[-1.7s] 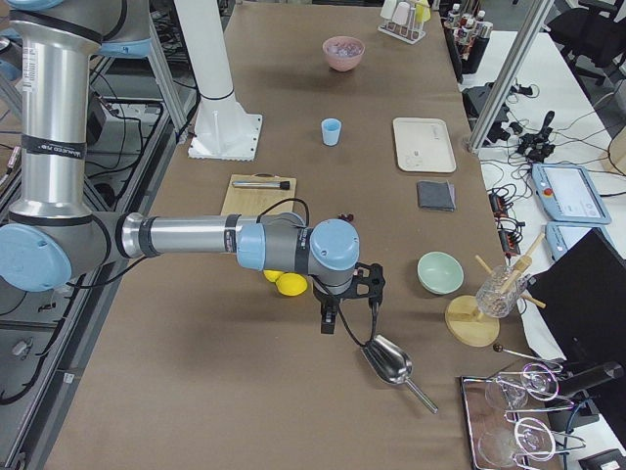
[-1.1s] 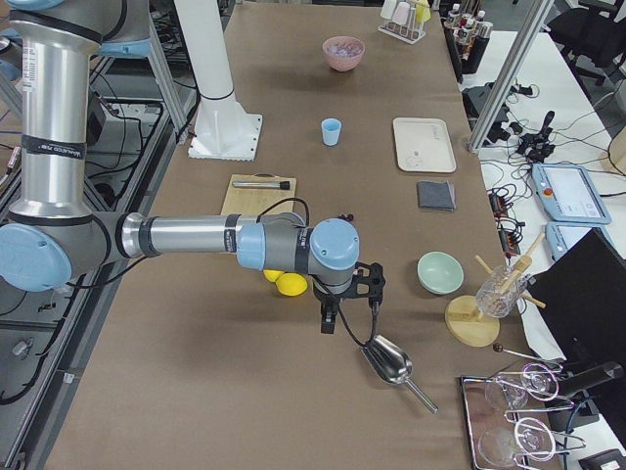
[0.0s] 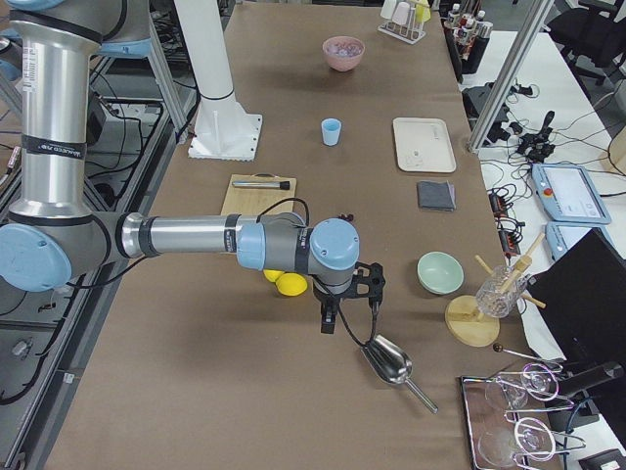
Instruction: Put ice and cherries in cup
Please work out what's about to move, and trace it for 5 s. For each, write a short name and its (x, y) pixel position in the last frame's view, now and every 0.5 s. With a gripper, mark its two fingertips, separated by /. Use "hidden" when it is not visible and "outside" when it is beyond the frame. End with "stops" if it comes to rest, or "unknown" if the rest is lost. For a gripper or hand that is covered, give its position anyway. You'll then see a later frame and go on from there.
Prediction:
robot's left gripper: outside outside outside outside outside/(354, 2) (358, 17)/(351, 25) (351, 37)/(344, 45) (349, 44)/(342, 51) (349, 49)/(342, 56) stops

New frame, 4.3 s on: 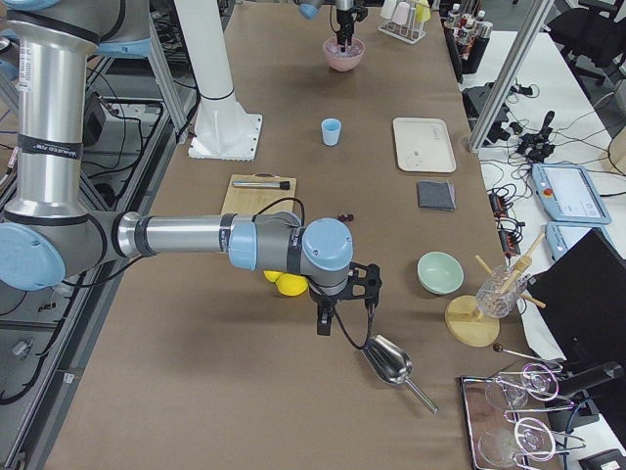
clear ice cube: (337, 52) (337, 52) (337, 52) (337, 52) (337, 52) (337, 52) (337, 52) (336, 53) (337, 52) (343, 46) (350, 41)
robot's left gripper: (349, 51)/(343, 57) (348, 52)/(342, 58) (346, 53)/(341, 59) (345, 56)/(341, 59) (343, 58)/(343, 58) (345, 55)/(341, 58) (345, 51)/(339, 57) (342, 52)/(337, 57) (339, 55)/(334, 59) (338, 58)/(335, 60) (342, 51)/(340, 53)

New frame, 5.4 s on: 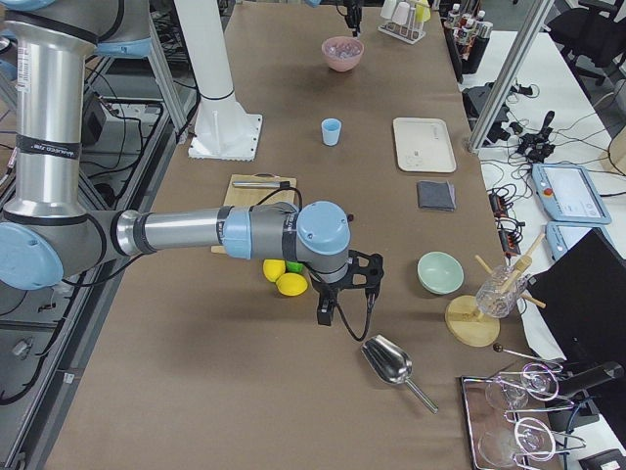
clear ice cube: (355, 36) (367, 50) (354, 85) (343, 101) (331, 118) hidden hidden hidden hidden hidden hidden
robot's left gripper: (359, 40)/(356, 42) (371, 54)/(369, 55) (347, 97)/(346, 99) (334, 116)/(333, 119) (332, 121)/(331, 123) (331, 116)/(328, 123) (331, 85)/(333, 94) (337, 44)/(346, 51) (339, 35)/(352, 41) (334, 44)/(349, 49) (329, 53)/(344, 59)
robot's right gripper: (335, 281)/(329, 318) (335, 282)/(328, 319) (334, 285)/(327, 321) (333, 286)/(326, 322) (334, 286)/(327, 322) (335, 285)/(329, 321) (342, 279)/(337, 315) (348, 269)/(345, 304) (348, 262)/(348, 295) (352, 254)/(353, 287) (354, 251)/(355, 285)

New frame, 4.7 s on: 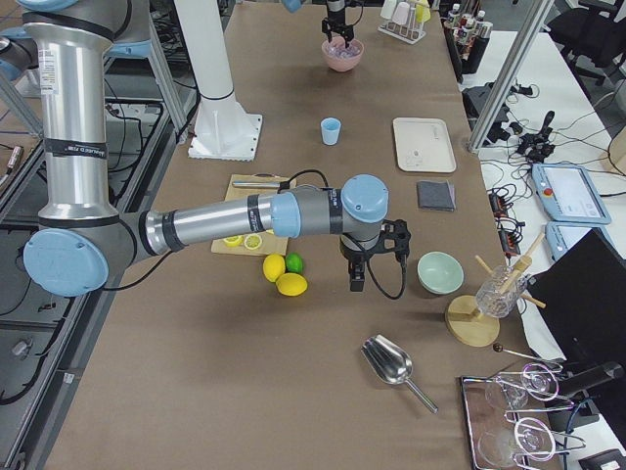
clear ice cube: (335, 55) (335, 55) (335, 55) (335, 55) (335, 55) (335, 55) (336, 54) (339, 48) (342, 43) (341, 61) (337, 90)
robot's left gripper: (331, 47)/(347, 52) (329, 56)/(343, 61) (330, 58)/(341, 62) (331, 58)/(341, 63) (331, 59)/(341, 63) (330, 60)/(340, 65) (333, 62)/(336, 64) (334, 59)/(337, 61) (344, 45)/(347, 47) (360, 61)/(363, 63) (343, 89)/(345, 91)

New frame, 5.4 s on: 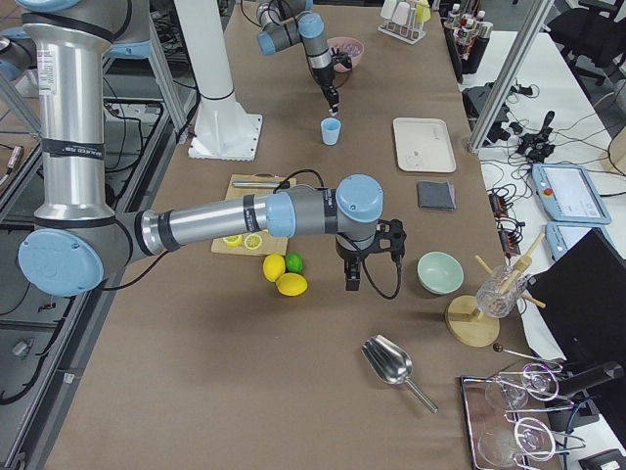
robot's left gripper: (334, 112)/(336, 114) (331, 123)/(333, 126) (328, 101)/(334, 110) (340, 67)/(343, 79) (338, 45)/(339, 55) (337, 34)/(341, 44) (337, 45)/(344, 53) (332, 56)/(338, 65) (332, 61)/(335, 66) (332, 59)/(335, 64) (340, 46)/(343, 51)

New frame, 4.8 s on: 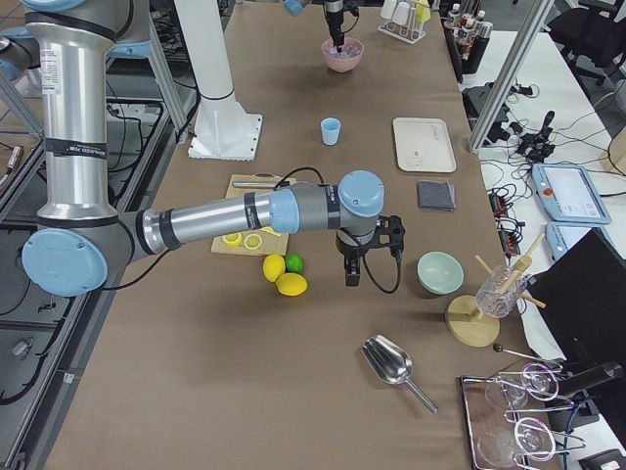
clear ice cube: (339, 51) (352, 45) (350, 60) (340, 87) (329, 114) hidden hidden hidden hidden hidden hidden
robot's left gripper: (336, 52)/(339, 57) (353, 43)/(356, 47) (351, 72)/(354, 76) (339, 101)/(340, 106) (328, 116)/(328, 121) (328, 121)/(328, 126) (331, 118)/(332, 126) (345, 89)/(347, 101) (370, 47)/(371, 59) (376, 32)/(379, 43) (375, 31)/(378, 43)
robot's right gripper: (349, 249)/(350, 281) (348, 249)/(350, 281) (349, 249)/(350, 281) (348, 249)/(350, 281) (346, 250)/(348, 282) (346, 250)/(348, 282) (347, 248)/(349, 280) (353, 233)/(358, 263) (360, 210)/(369, 236) (354, 186)/(360, 208) (348, 194)/(352, 214)

